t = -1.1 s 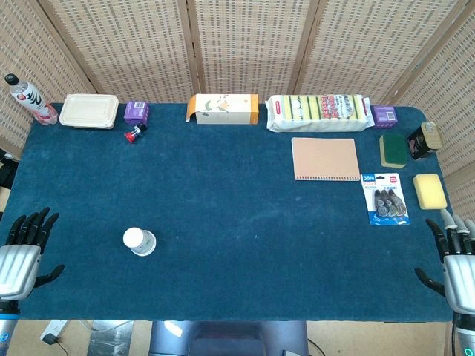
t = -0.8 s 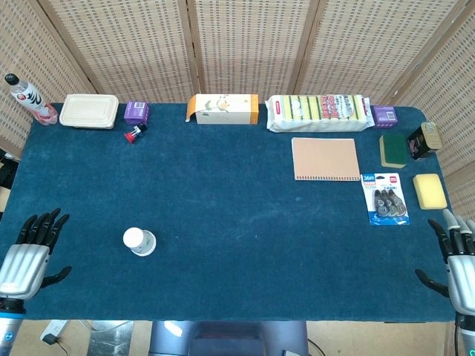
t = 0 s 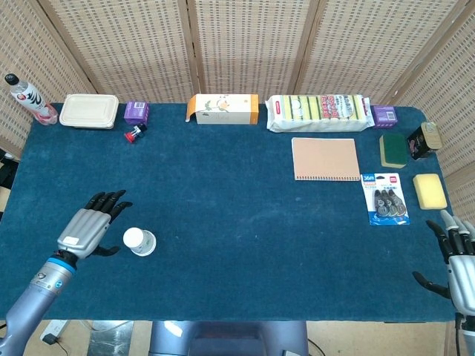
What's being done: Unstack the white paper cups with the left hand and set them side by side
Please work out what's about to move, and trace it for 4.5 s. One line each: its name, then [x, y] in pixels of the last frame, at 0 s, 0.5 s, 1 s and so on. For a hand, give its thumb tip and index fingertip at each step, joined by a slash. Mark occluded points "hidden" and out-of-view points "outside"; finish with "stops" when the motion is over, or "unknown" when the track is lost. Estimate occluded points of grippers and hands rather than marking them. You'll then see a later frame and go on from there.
white paper cup: [139, 241] [139, 241] [139, 241] [137, 240] [126, 236] [105, 230] [114, 233] [133, 235] [138, 235] [140, 234]
white paper cup: [140, 241] [140, 241] [140, 241] [140, 241] [140, 241] [140, 241] [148, 243] [159, 245] [163, 246] [163, 246]
left hand: [119, 248]/[132, 204] [127, 252]/[139, 219] [130, 252]/[139, 224] [127, 251]/[136, 226] [116, 247]/[123, 223] [94, 242]/[98, 217] [105, 243]/[109, 219] [124, 244]/[130, 221] [128, 244]/[134, 211] [128, 244]/[134, 195]

